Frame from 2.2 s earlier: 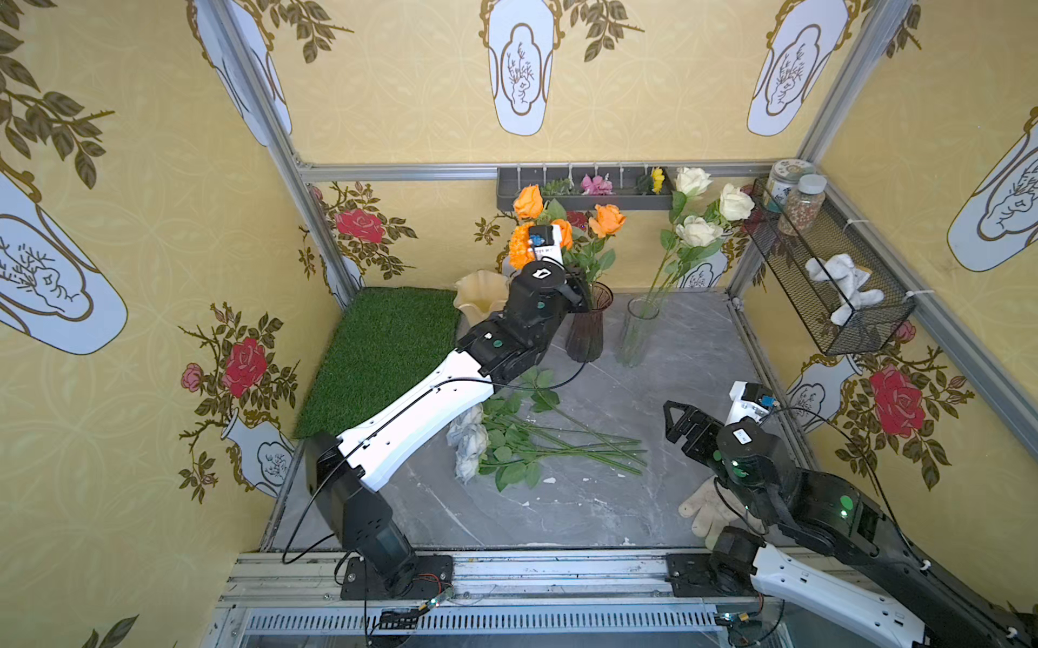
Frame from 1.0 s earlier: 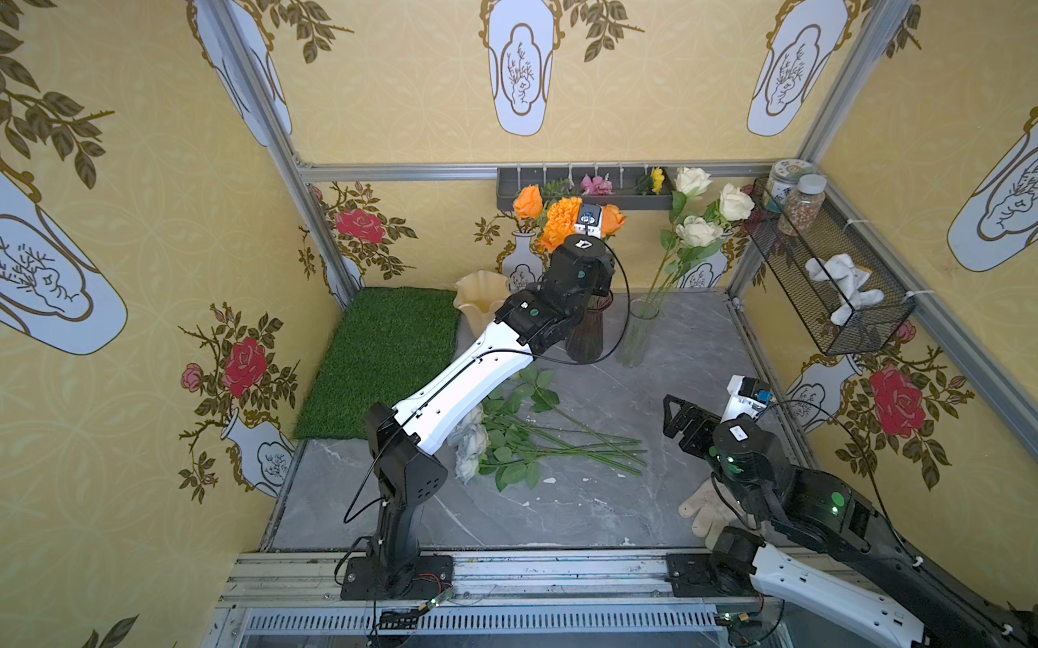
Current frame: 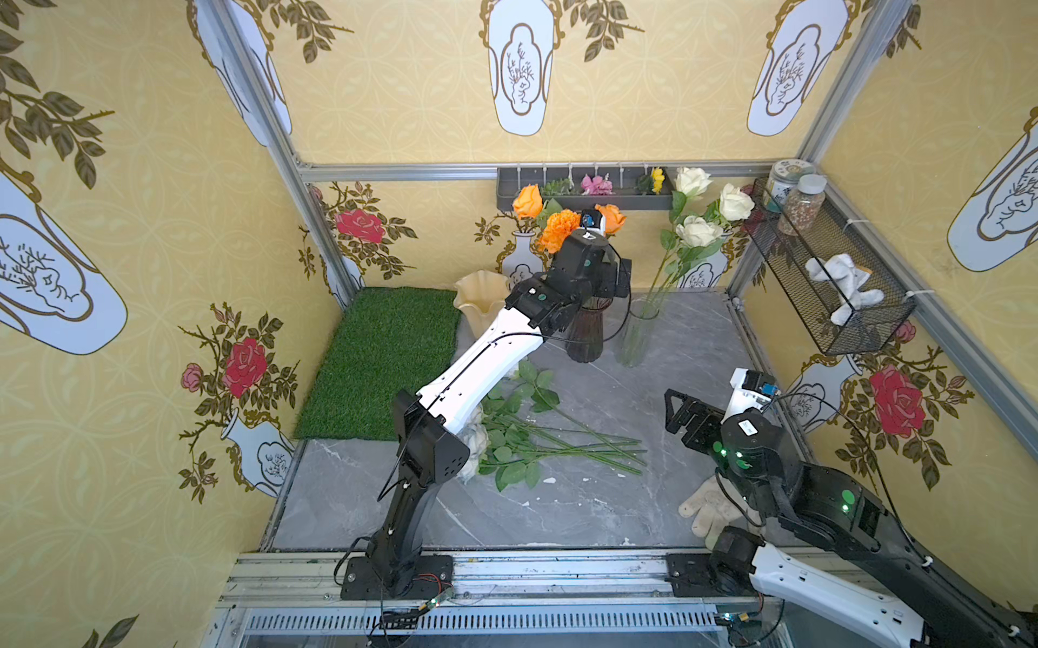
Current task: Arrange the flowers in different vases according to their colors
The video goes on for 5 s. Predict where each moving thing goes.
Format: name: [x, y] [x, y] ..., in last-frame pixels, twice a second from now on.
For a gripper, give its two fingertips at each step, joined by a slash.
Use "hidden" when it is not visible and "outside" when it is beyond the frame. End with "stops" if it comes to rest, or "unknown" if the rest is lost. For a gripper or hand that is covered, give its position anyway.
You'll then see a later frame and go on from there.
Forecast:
orange marigold: [569, 264] [550, 261] [543, 269] [554, 266] stops
pale blue rose: [539, 392] [539, 392] [539, 392] [539, 392] [539, 392] [539, 392] [539, 392] [539, 392] [539, 392] [542, 377] [537, 347]
robot's left gripper: [581, 261]/[626, 265] [565, 258]/[612, 254] [554, 276]/[590, 260] [576, 299]/[613, 283] [572, 328]/[610, 317] [563, 348]/[596, 340] [486, 416]/[515, 404] [451, 440]/[467, 416] stops
robot's right gripper: [668, 392]/[707, 407] [665, 385]/[705, 400] [647, 383]/[690, 394] [635, 347]/[669, 358] [636, 341]/[670, 351] [637, 343]/[672, 353] [577, 406]/[607, 402] [556, 416]/[574, 411] [562, 421]/[578, 414] [570, 421]/[570, 421] [564, 390]/[565, 389]

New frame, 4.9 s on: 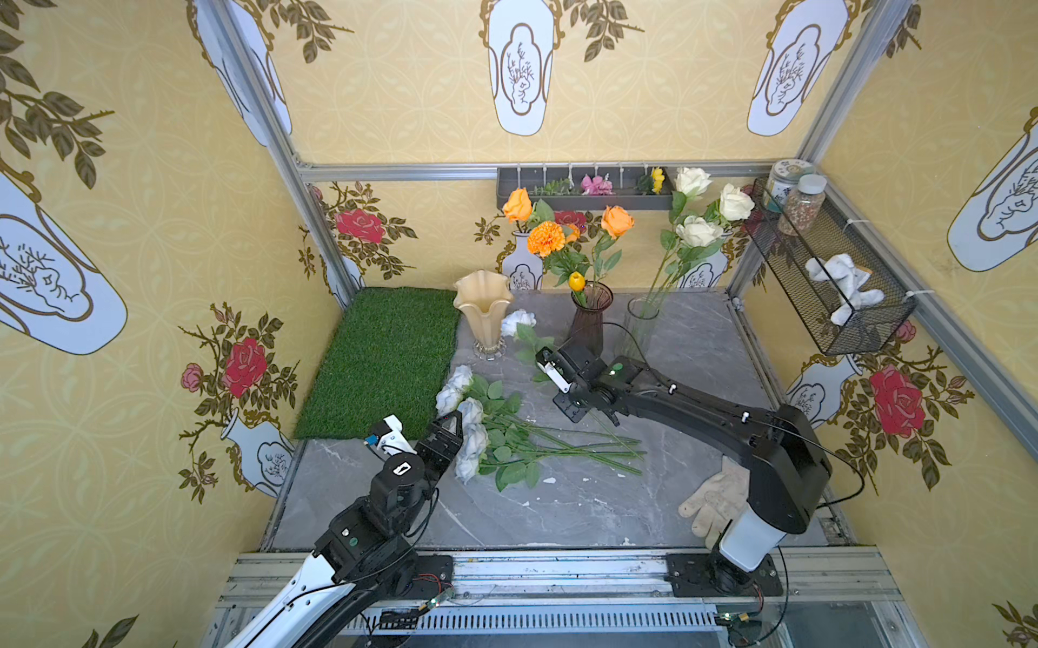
pale blue rose: [545, 363] [505, 283] [465, 202] [452, 206] [446, 231] [445, 263] [433, 293] stops
robot's right gripper: [569, 395]/[570, 394] [528, 344]/[529, 343] [462, 253]/[463, 252] [455, 219]/[456, 218] [455, 252]/[457, 251] [443, 289]/[469, 268] [431, 292]/[462, 268] [515, 362]/[547, 350] [576, 445]/[586, 437] [563, 457]/[568, 449] [559, 460]/[560, 458]

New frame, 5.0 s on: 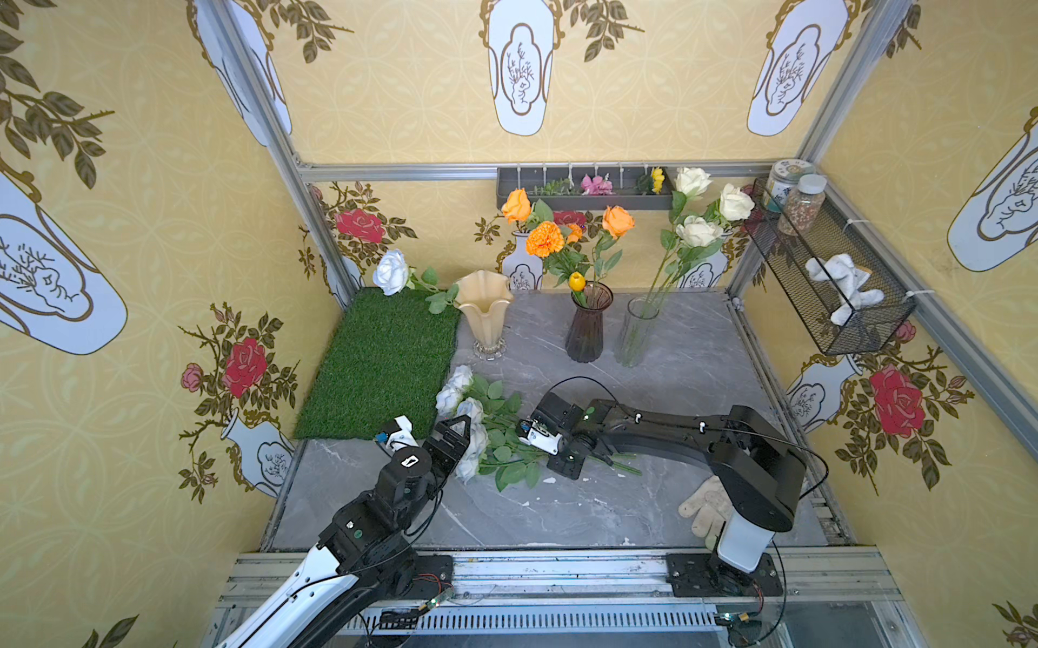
pale blue rose: [509, 410] [509, 410] [509, 410] [509, 410] [509, 410] [509, 410] [509, 410] [513, 403] [511, 385] stops
robot's right gripper: [559, 460]/[560, 458] [560, 458]/[560, 458] [558, 450]/[559, 447] [558, 458]/[558, 455] [557, 453]/[558, 453] [557, 435]/[561, 427] [559, 431]/[564, 422] [556, 427]/[557, 424] [556, 409]/[556, 408] [557, 400]/[557, 399] [541, 398]/[542, 397]

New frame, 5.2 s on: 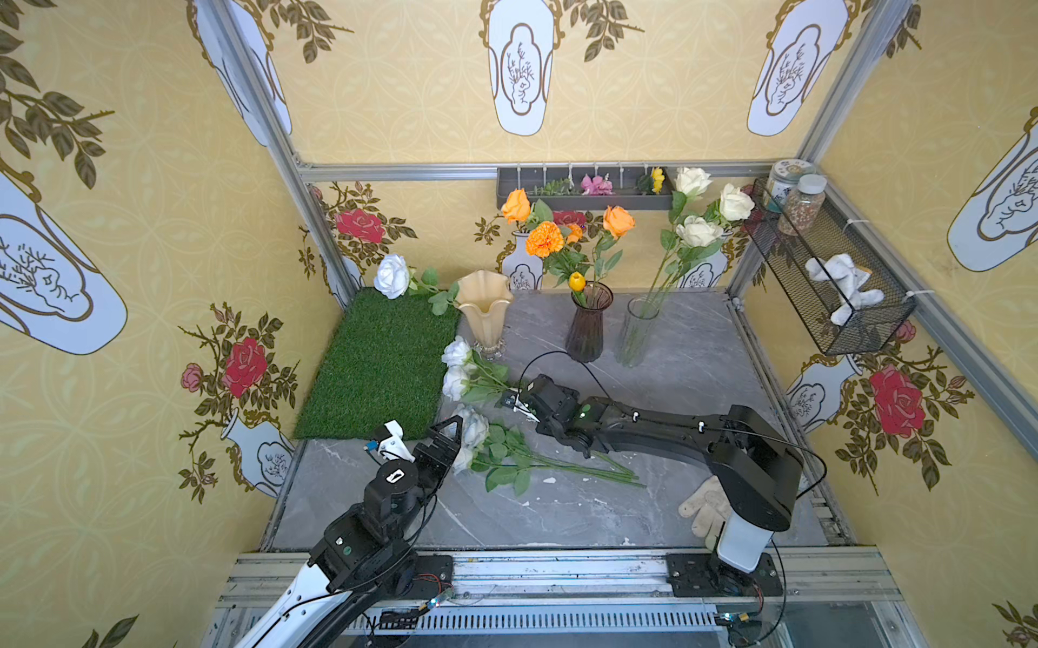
pale blue rose: [506, 389] [519, 371] [524, 371] [530, 375] [537, 371] [539, 367] [542, 356] [542, 343] [542, 340] [553, 329] [550, 335]
robot's left gripper: [450, 445]/[463, 418] [457, 442]/[472, 416] [522, 430]/[543, 412] [530, 397]/[543, 384] [542, 386]/[545, 383] [542, 384]/[543, 384] [523, 396]/[524, 395] [529, 397]/[530, 396] [508, 399]/[522, 380] [530, 403]/[549, 385] [552, 386]/[566, 376]
robot's right gripper: [550, 400]/[550, 398] [559, 379]/[559, 377] [553, 395]/[554, 393] [554, 402]/[555, 401] [556, 403]/[557, 402] [566, 386]/[567, 385] [570, 375]/[571, 374] [578, 368]/[579, 367] [575, 366]/[576, 365] [583, 368]/[584, 367] [574, 381]/[575, 381]

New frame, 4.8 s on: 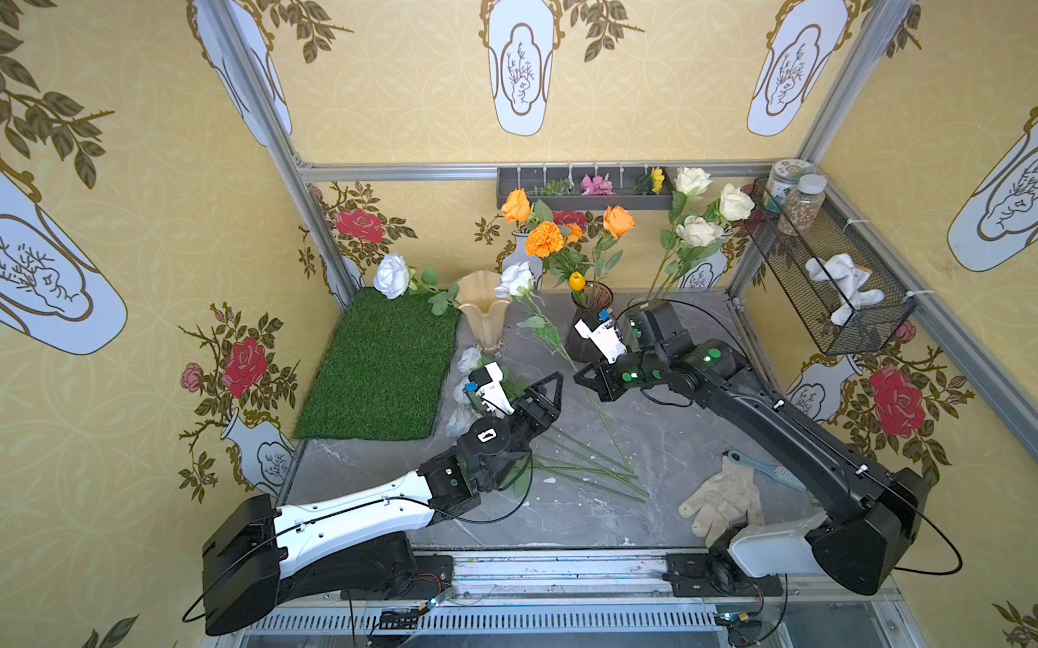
pale blue rose: [551, 335] [547, 335] [541, 336] [529, 331] [475, 300] [442, 260] [442, 204] [451, 185] [445, 226] [440, 253] [438, 256]
robot's left gripper: [547, 388]/[562, 375] [551, 377]/[563, 368] [565, 375]/[576, 369] [571, 373]/[571, 373] [528, 353]/[529, 353] [480, 288]/[482, 288] [456, 211]/[457, 211] [457, 213]/[459, 212] [436, 237]/[475, 217] [435, 258]/[464, 226] [414, 339]/[438, 309]
robot's right gripper: [576, 378]/[577, 378] [572, 385]/[572, 384] [568, 387]/[569, 386] [569, 390]/[570, 389] [589, 386]/[623, 375] [617, 405]/[649, 410] [600, 397]/[634, 392] [589, 390]/[624, 380] [591, 382]/[629, 371] [593, 378]/[632, 369] [579, 429]/[603, 424]

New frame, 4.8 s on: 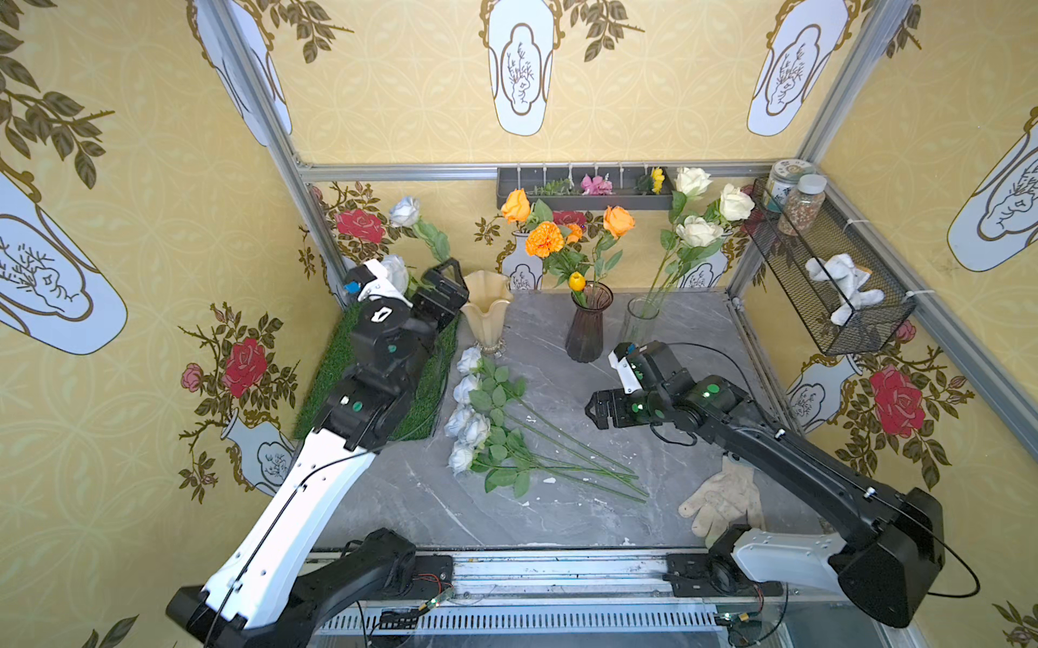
pale blue rose: [514, 400] [514, 400] [514, 400] [516, 399] [522, 391] [522, 361] [521, 364] [521, 377] [525, 373] [488, 327] [434, 217]
robot's left gripper: [430, 294]/[456, 263] [440, 395]/[463, 370] [487, 421]/[511, 401] [478, 424]/[497, 404] [480, 423]/[499, 402] [487, 420]/[508, 401] [533, 417]/[548, 409] [547, 408]/[556, 404] [557, 408]/[562, 406] [547, 388]/[548, 388] [471, 260]/[472, 260]
robot's right gripper: [588, 410]/[625, 405] [562, 432]/[577, 427] [541, 425]/[554, 418] [540, 420]/[543, 417] [553, 421]/[554, 420] [560, 388]/[561, 388] [552, 397]/[553, 397] [557, 424]/[558, 423] [558, 427]/[559, 427] [557, 429]/[584, 404] [604, 379]/[642, 365]

